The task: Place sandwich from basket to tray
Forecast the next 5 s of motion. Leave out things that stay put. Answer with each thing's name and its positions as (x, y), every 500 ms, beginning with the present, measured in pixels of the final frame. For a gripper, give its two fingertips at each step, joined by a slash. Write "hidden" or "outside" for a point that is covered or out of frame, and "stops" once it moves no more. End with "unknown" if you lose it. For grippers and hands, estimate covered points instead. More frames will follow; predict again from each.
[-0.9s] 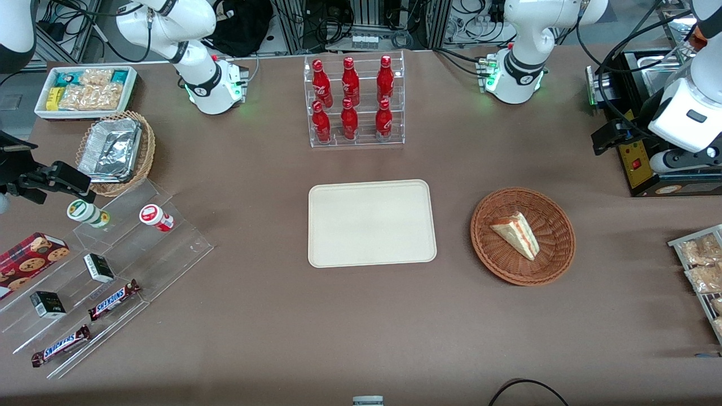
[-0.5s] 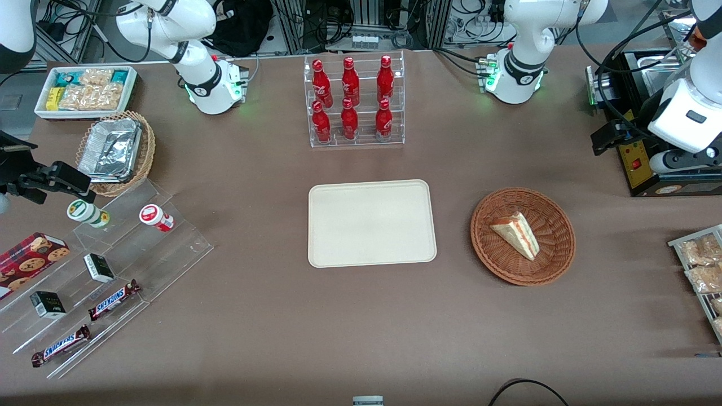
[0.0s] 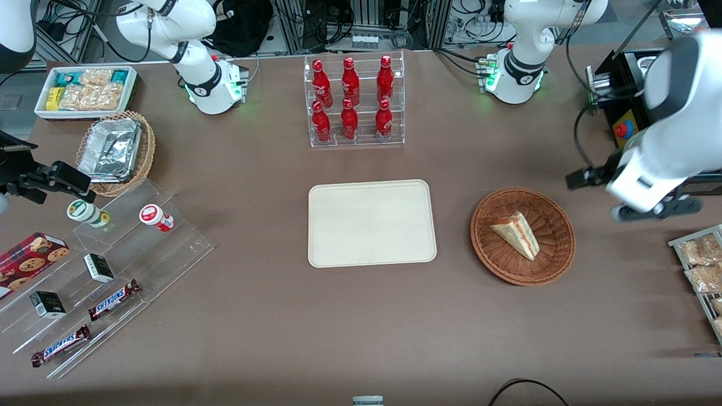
triangular sandwich: (517, 235) (517, 235) (517, 235) (517, 235) (509, 232) (477, 223) (445, 213) (417, 213) (393, 217) (369, 222) (370, 222)
gripper: (573, 185)/(616, 179) (536, 224)/(570, 214) (502, 229)/(526, 212) (503, 231)/(525, 213) (506, 233)/(517, 224) (516, 219)/(521, 215) (452, 193)/(458, 191) (383, 192)/(388, 192) (367, 201)/(372, 201) (366, 207)/(371, 207) (361, 210)/(378, 208)

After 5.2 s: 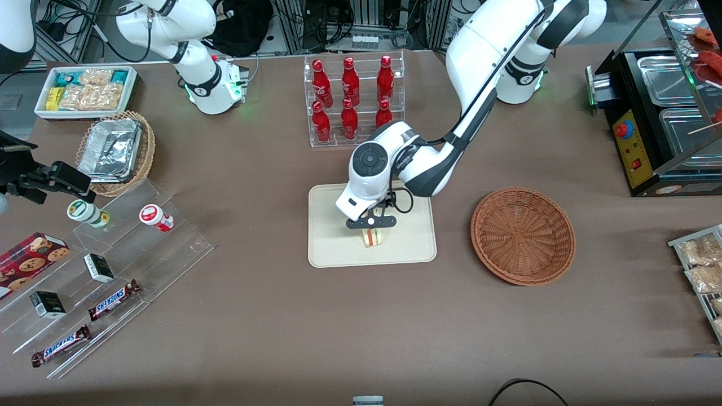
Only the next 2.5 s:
gripper: (355, 210)/(382, 208) (385, 200)/(420, 192) (459, 189)/(497, 177) (518, 175)/(560, 165) (553, 165)/(598, 158) (581, 166)/(627, 160)

